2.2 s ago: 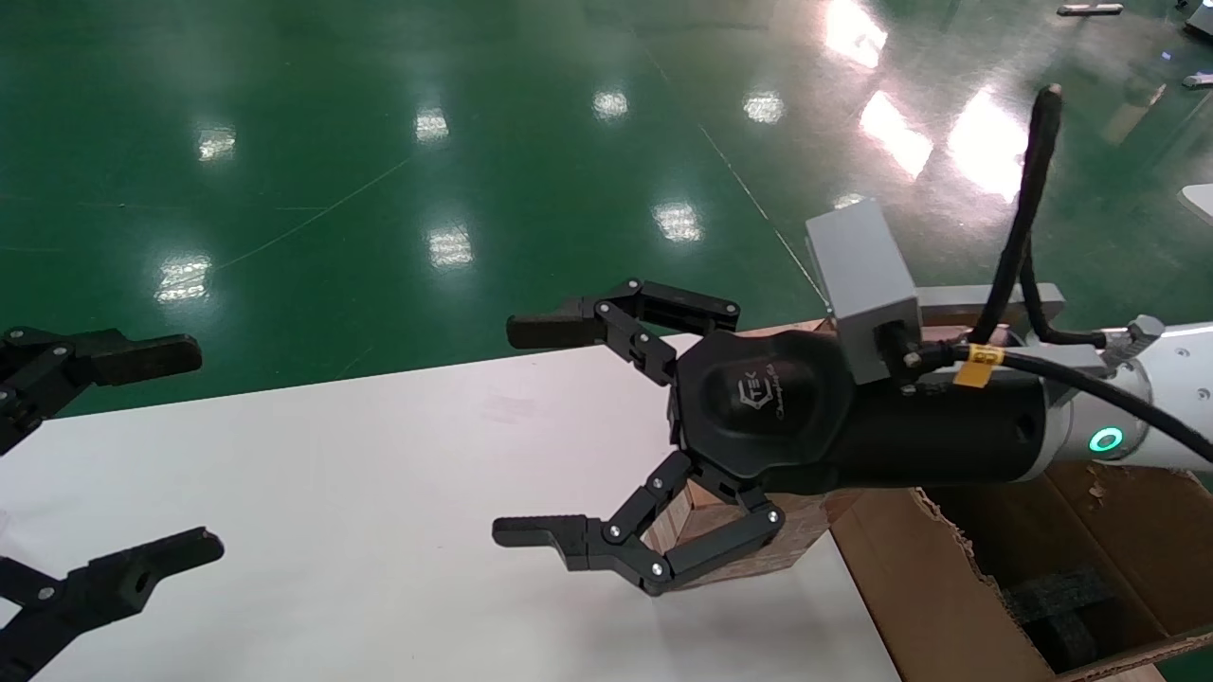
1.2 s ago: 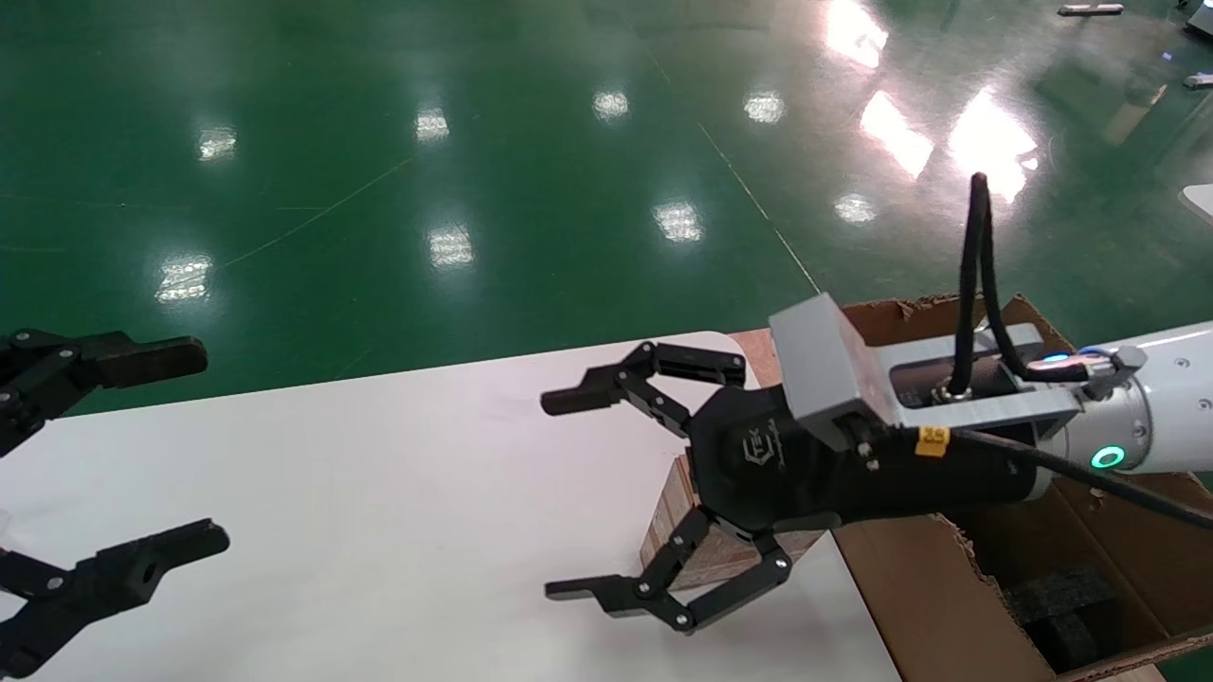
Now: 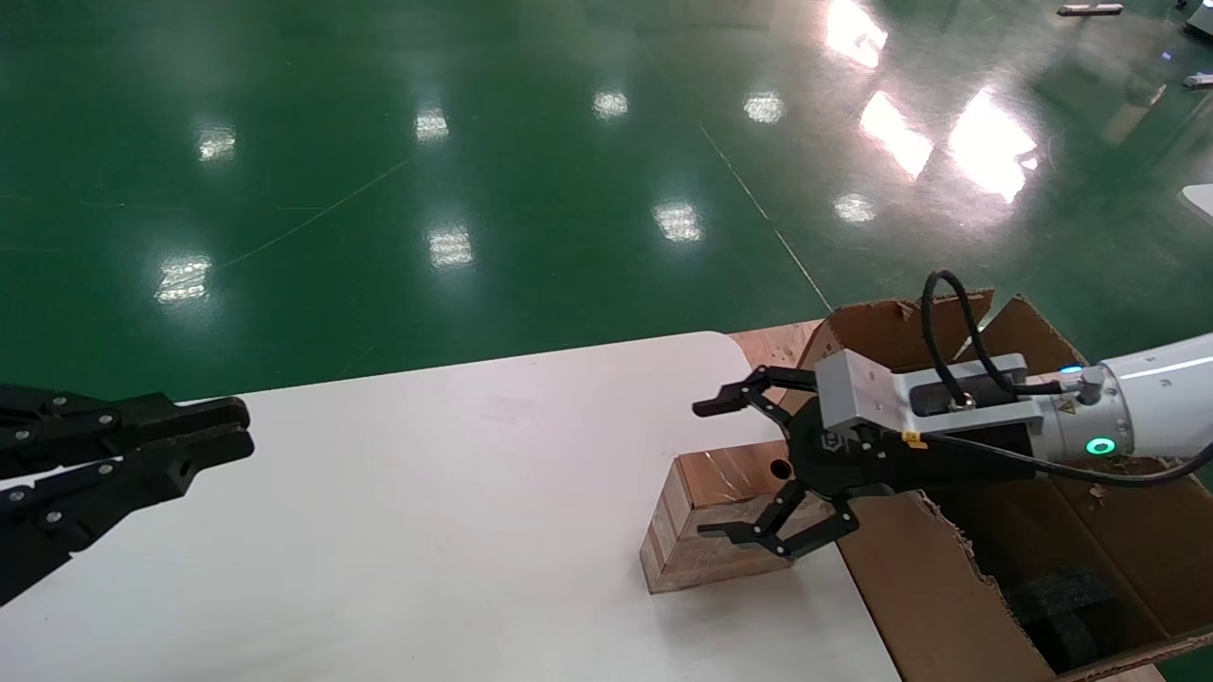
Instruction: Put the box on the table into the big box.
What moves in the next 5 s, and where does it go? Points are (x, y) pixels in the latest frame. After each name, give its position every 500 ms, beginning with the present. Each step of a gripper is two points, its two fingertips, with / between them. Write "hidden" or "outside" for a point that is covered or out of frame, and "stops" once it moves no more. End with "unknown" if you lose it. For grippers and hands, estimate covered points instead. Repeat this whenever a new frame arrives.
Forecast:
small taped cardboard box: (735, 515) (735, 515) (735, 515) (735, 515) (735, 515) (735, 515) (737, 515) (763, 495) (884, 394) (1004, 292) (1077, 262)
robot's left gripper: (125, 448)/(122, 419) (126, 438)/(124, 429) (126, 438)/(124, 429) (126, 438)/(124, 429) (125, 439)/(124, 428) (124, 459)/(118, 410) (109, 499)/(97, 382) (88, 529)/(76, 367) stops
robot's right gripper: (700, 522)/(695, 427) (724, 517)/(720, 426) (736, 528)/(731, 439) (746, 536)/(739, 448) (745, 531)/(740, 444) (744, 531)/(739, 445) (740, 526)/(736, 452) (727, 512)/(725, 468) (695, 449)/(695, 410) (906, 207)/(920, 174) (1106, 230)/(1129, 209)

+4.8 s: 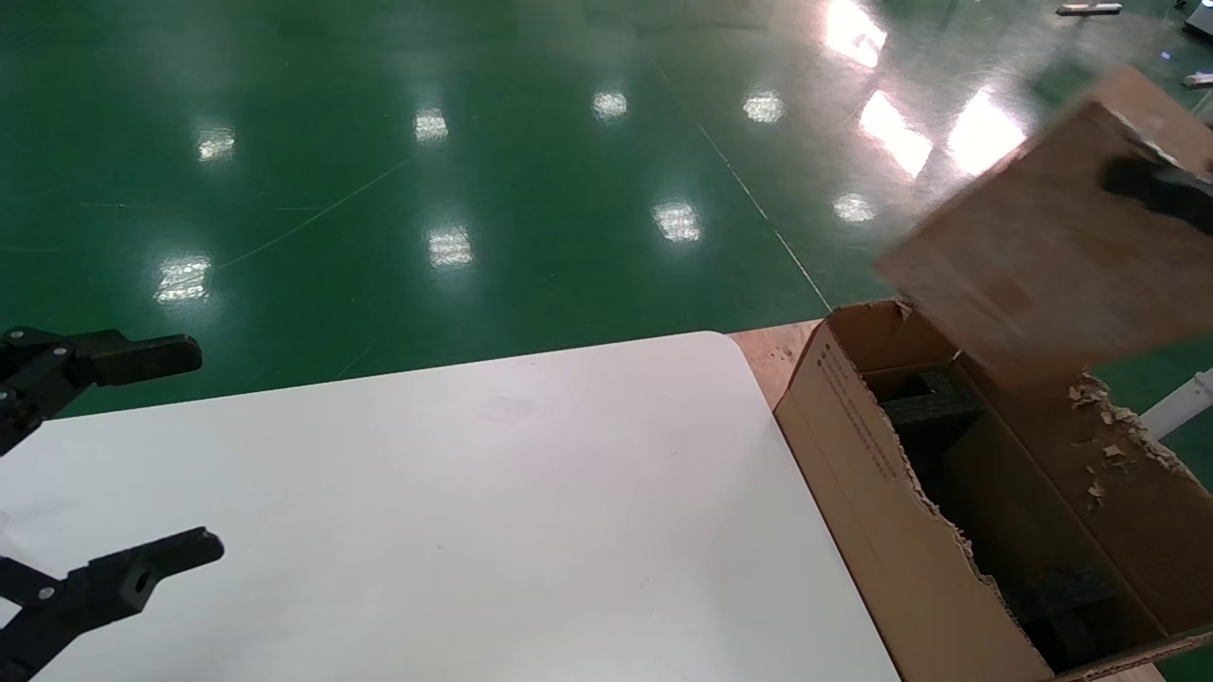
small taped cardboard box: (1077, 231) (1077, 308) (1077, 385) (1086, 422) (1088, 440) (1082, 451) (1082, 462) stops
robot's right gripper: (1069, 202)/(1090, 176) (1095, 266)/(1117, 248) (1081, 322)/(1104, 308) (1098, 361)/(1123, 350) (1102, 373)/(1128, 365) (1096, 384)/(1124, 377) (1103, 399)/(1132, 392) (1111, 397)/(1140, 391) (1097, 390)/(1125, 384) (1089, 388)/(1117, 382) (1088, 407)/(1115, 402)

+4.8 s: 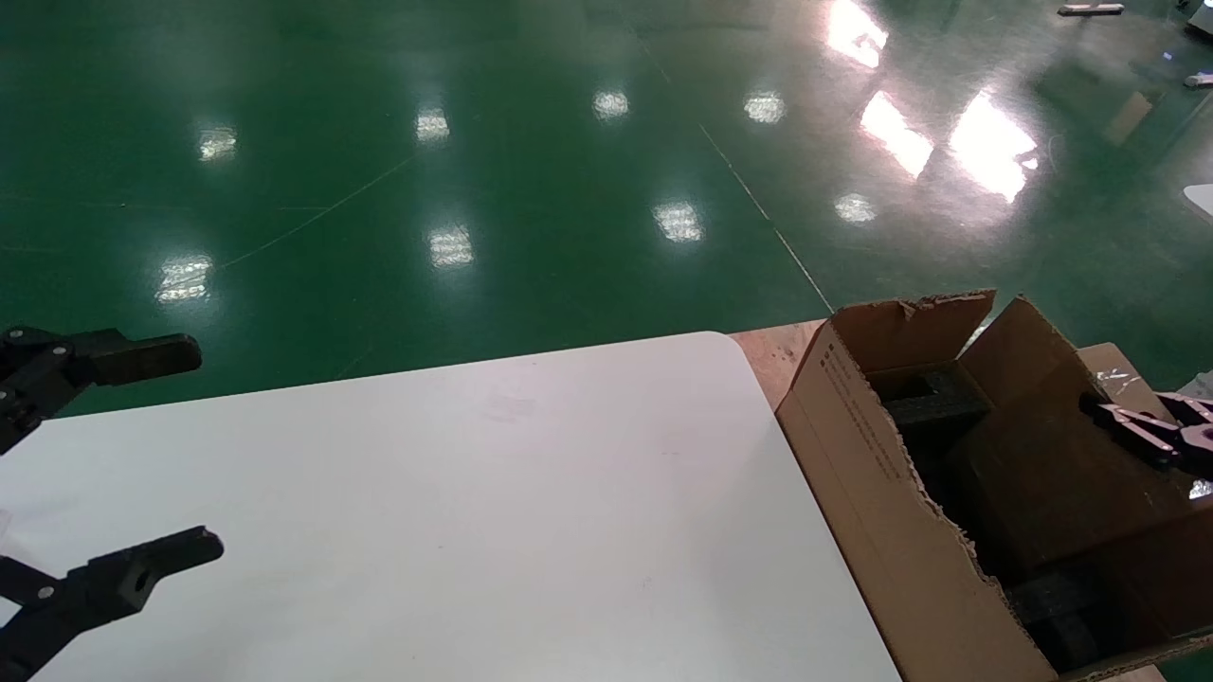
small taped cardboard box: (1080, 457) (1071, 472) (1070, 477) (1070, 483) (1069, 489) (1030, 509) (999, 525) stops
robot's right gripper: (1092, 398)/(1120, 393) (1080, 420)/(1107, 414) (1073, 437)/(1099, 432) (1071, 445)/(1097, 440) (1070, 449)/(1096, 444) (1068, 455)/(1103, 449) (1049, 445)/(1103, 433) (990, 368)/(1047, 339) (928, 273)/(981, 218) (921, 275)/(972, 220) (835, 274)/(877, 212)

